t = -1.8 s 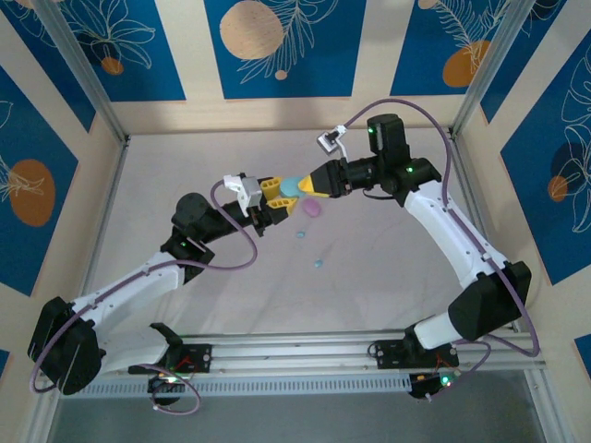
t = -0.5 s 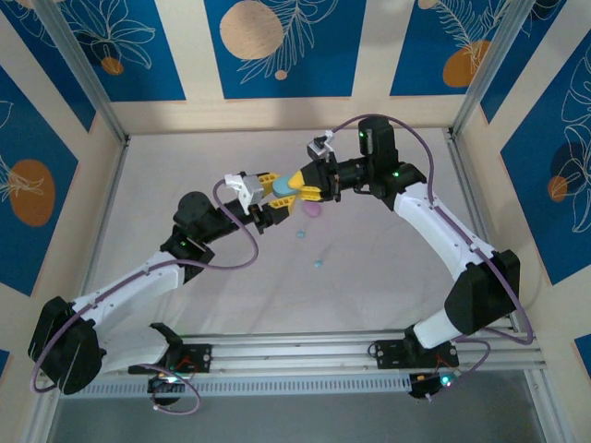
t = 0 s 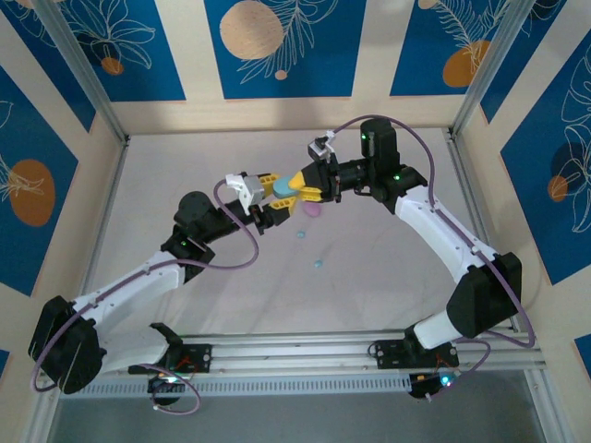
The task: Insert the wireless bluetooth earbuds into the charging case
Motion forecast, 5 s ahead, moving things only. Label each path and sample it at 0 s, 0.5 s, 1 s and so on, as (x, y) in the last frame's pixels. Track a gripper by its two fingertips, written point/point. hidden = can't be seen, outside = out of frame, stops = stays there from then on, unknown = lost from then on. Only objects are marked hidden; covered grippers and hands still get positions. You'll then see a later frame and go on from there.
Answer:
light blue charging case: (286, 187) (288, 188) (292, 191) (295, 193) (296, 194) (296, 193) (296, 193) (295, 193) (294, 191) stops
robot's left gripper: (288, 182)/(296, 198) (290, 185)/(296, 197) (295, 191)/(299, 202) (298, 193)/(301, 205) (298, 194)/(302, 205) (300, 198)/(303, 209) (298, 195)/(302, 206) (297, 190)/(301, 202) (296, 188)/(301, 200) (294, 184)/(301, 199) (293, 181)/(301, 200)
robot's right gripper: (290, 187)/(291, 192) (293, 186)/(294, 192) (306, 191)/(312, 182) (302, 204)/(309, 187) (302, 196)/(310, 181) (303, 181)/(314, 169) (312, 182)/(322, 168) (307, 179)/(314, 179) (297, 187)/(301, 196) (295, 187)/(296, 192) (296, 183)/(297, 187)

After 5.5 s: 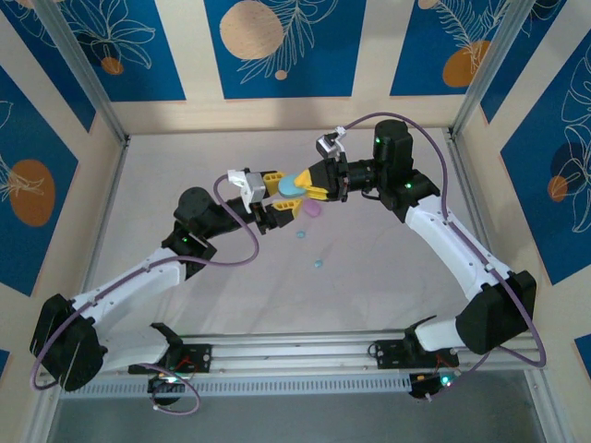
light blue charging case: (293, 186) (294, 187) (295, 188) (296, 189) (296, 191) (296, 190) (296, 191) (290, 184) (285, 181) (283, 181) (279, 180)
robot's left gripper: (294, 181)/(302, 200) (294, 180)/(301, 199) (295, 184)/(301, 197) (297, 188)/(301, 199) (298, 191)/(302, 202) (299, 194)/(302, 205) (300, 195)/(303, 207) (293, 188)/(298, 199) (286, 184)/(292, 195) stops
robot's right gripper: (296, 184)/(297, 188) (297, 185)/(297, 189) (297, 186)/(297, 190) (308, 187)/(314, 180) (301, 202)/(309, 185) (301, 186)/(312, 172) (303, 178)/(314, 167) (346, 171)/(352, 171) (318, 243)/(324, 245) (308, 239)/(316, 240) (292, 223)/(301, 223)

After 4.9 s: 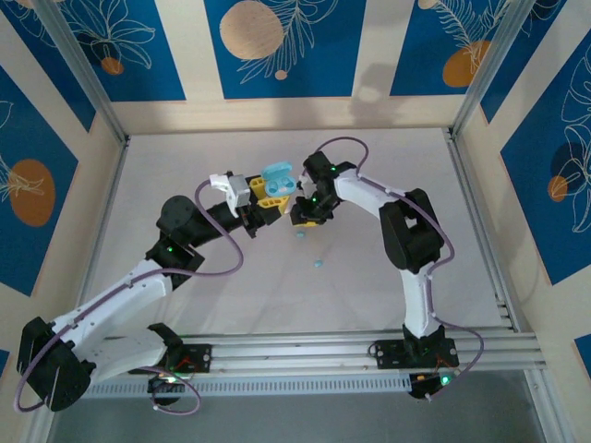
light blue earbud: (300, 234) (300, 234) (301, 237) (301, 239) (302, 241) (303, 241) (303, 241) (301, 228) (300, 216) (302, 206) (307, 200)
robot's right gripper: (295, 225)/(304, 225) (290, 227)/(299, 226) (293, 237)/(301, 236) (295, 236)/(303, 234) (297, 238)/(303, 236) (296, 240)/(304, 238) (298, 241)/(304, 239) (295, 226)/(299, 227) (296, 208)/(297, 210) (299, 200)/(301, 203) (303, 194)/(305, 197)

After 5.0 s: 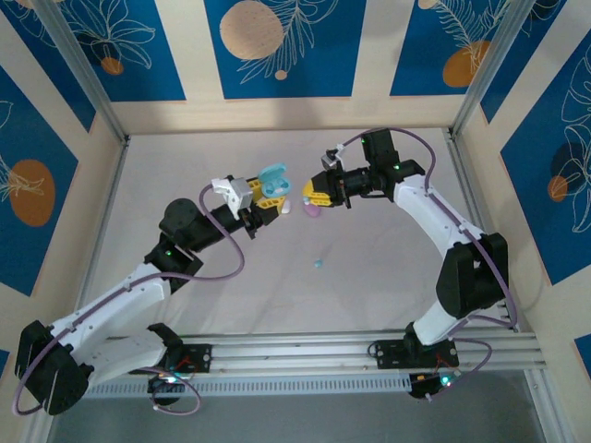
light blue charging case: (274, 182) (278, 183) (281, 186) (285, 189) (286, 190) (286, 190) (285, 189) (284, 188) (283, 186) (281, 185) (278, 183)
light blue earbud: (307, 200) (319, 184) (310, 186) (300, 189) (295, 191) (294, 192) (292, 193) (291, 192) (290, 190) (288, 189) (286, 186)
robot's left gripper: (276, 184)/(283, 195) (279, 186)/(286, 197) (286, 192)/(292, 203) (288, 193)/(293, 204) (288, 193)/(293, 204) (287, 192)/(293, 203) (287, 192)/(293, 203) (287, 192)/(293, 202) (286, 191)/(292, 202) (284, 189)/(290, 200) (279, 184)/(285, 195)
robot's right gripper: (303, 194)/(305, 197) (316, 177)/(318, 179) (307, 177)/(309, 177) (297, 182)/(298, 182) (293, 185)/(295, 185) (291, 186)/(293, 186) (290, 186)/(293, 186) (291, 186)/(295, 185) (294, 183)/(301, 181) (328, 178)/(336, 177) (321, 227)/(330, 230)

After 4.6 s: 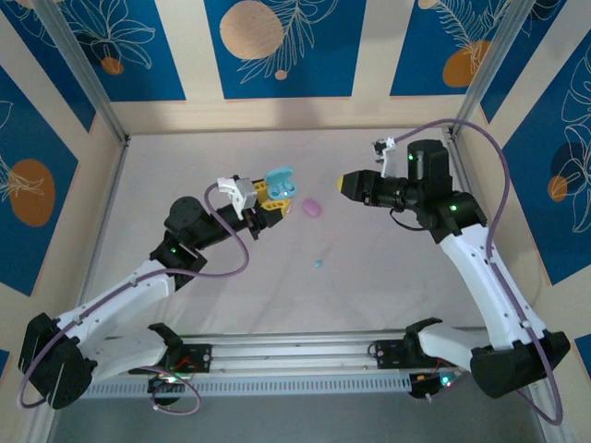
robot's right gripper: (337, 184)/(346, 185) (314, 238)/(323, 241) (303, 252)/(313, 252) (305, 258)/(315, 257) (311, 261)/(320, 259) (309, 254)/(318, 253) (311, 258)/(320, 257) (315, 266)/(324, 265) (314, 271)/(324, 270) (313, 268)/(323, 265) (312, 274)/(319, 270)

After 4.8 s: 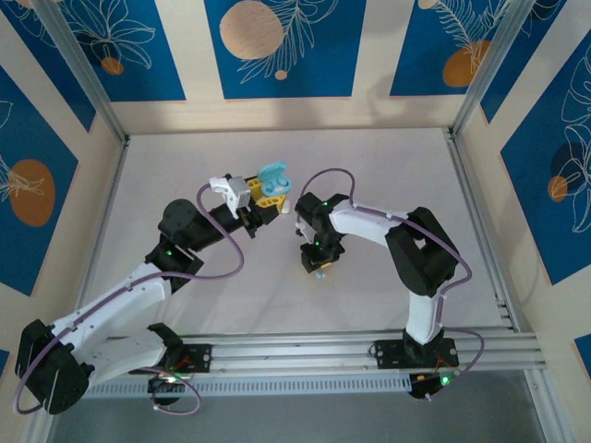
robot's right gripper: (312, 270)/(321, 266) (313, 274)/(320, 270) (319, 272)/(324, 269) stops

